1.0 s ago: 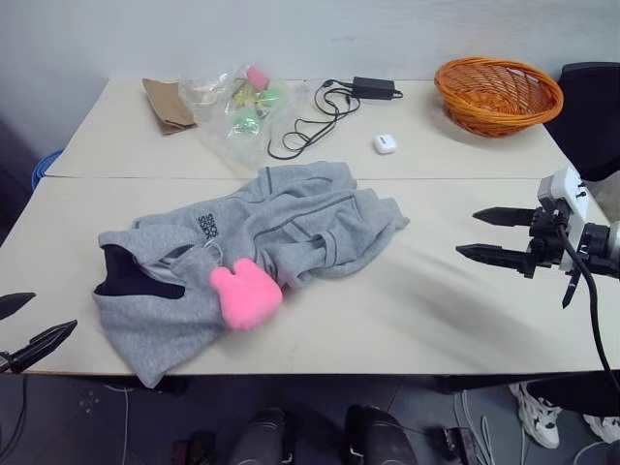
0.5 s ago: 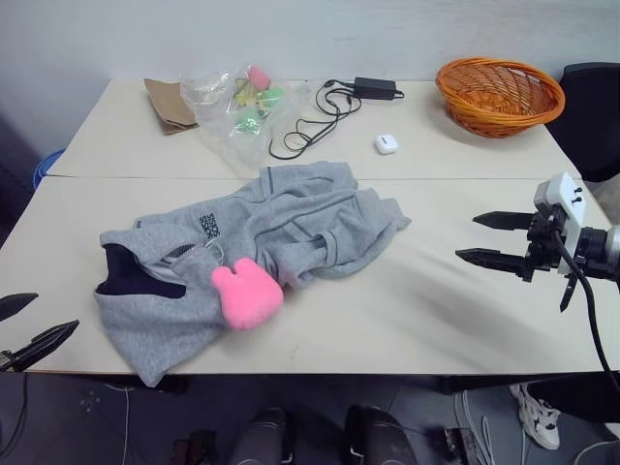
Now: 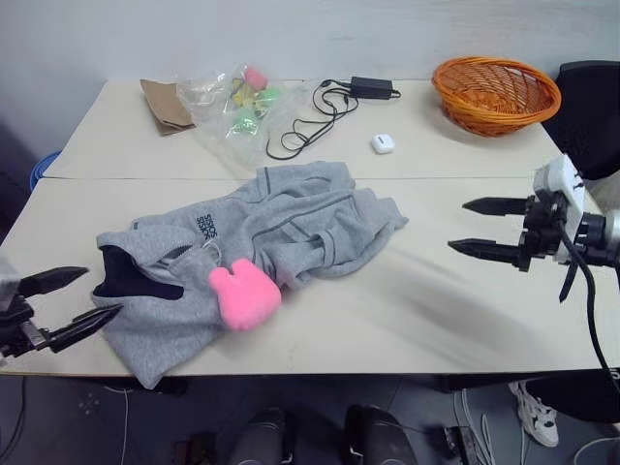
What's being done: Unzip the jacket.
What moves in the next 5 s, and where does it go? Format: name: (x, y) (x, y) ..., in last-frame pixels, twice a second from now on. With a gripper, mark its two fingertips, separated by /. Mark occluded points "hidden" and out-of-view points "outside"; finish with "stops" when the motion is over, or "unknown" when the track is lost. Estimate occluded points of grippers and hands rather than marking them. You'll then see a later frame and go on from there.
grey hooded jacket: (237, 252) (237, 252) (236, 252) (232, 253) (295, 286) (298, 293) stops
pink plush zipper charm: (247, 294) (247, 294) (240, 304) (238, 311) (239, 354) (232, 351) (230, 352) (235, 357) (261, 320) (302, 249) (308, 244)
left gripper: (88, 269)/(123, 306) (185, 302)/(201, 354) (197, 307)/(208, 347) (190, 325)/(194, 336) (167, 315)/(168, 325) (180, 313)/(180, 321) (188, 320)/(187, 364) (217, 335)/(216, 376) (247, 308)/(246, 326) (285, 242)/(288, 249) (287, 238)/(289, 248)
right gripper: (462, 205)/(448, 243) (407, 214)/(409, 263) (376, 212)/(382, 246) (376, 231)/(379, 237) (479, 325)/(482, 332) (456, 343)/(461, 353) (441, 308)/(451, 341) (419, 271)/(429, 318) (412, 260)/(417, 307) (409, 247)/(409, 293) (386, 238)/(386, 280)

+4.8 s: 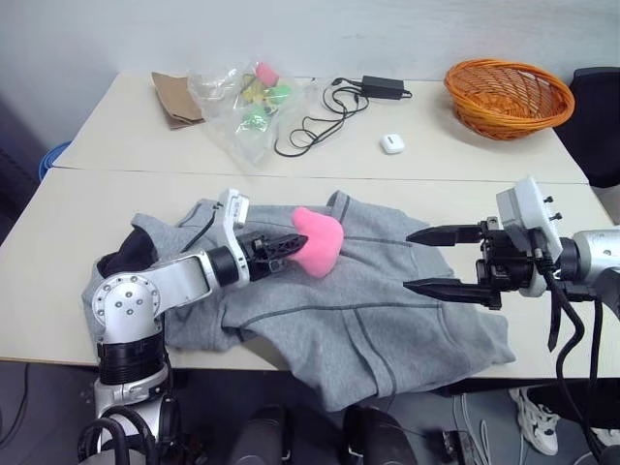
grey hooded jacket: (298, 294) (289, 294) (279, 294) (275, 294) (275, 294) (277, 292) (287, 292) (293, 292) (299, 289) stops
pink plush zipper charm: (315, 242) (297, 247) (279, 251) (271, 253) (301, 244) (354, 240) (364, 243) (457, 201) (589, 183) (614, 177) (557, 172)
left gripper: (306, 236)/(307, 241) (259, 240)/(262, 257) (212, 244)/(217, 274) (192, 241)/(200, 276) (205, 263)/(209, 296) (212, 271)/(215, 300) (210, 264)/(214, 292) (217, 259)/(220, 288) (216, 262)/(219, 290) stops
right gripper: (406, 238)/(403, 284) (355, 238)/(361, 275) (305, 238)/(319, 267) (285, 244)/(296, 257) (319, 239)/(325, 248) (379, 238)/(380, 249) (391, 244)/(391, 254) (484, 206)/(482, 215) outside outside (559, 181)/(556, 190)

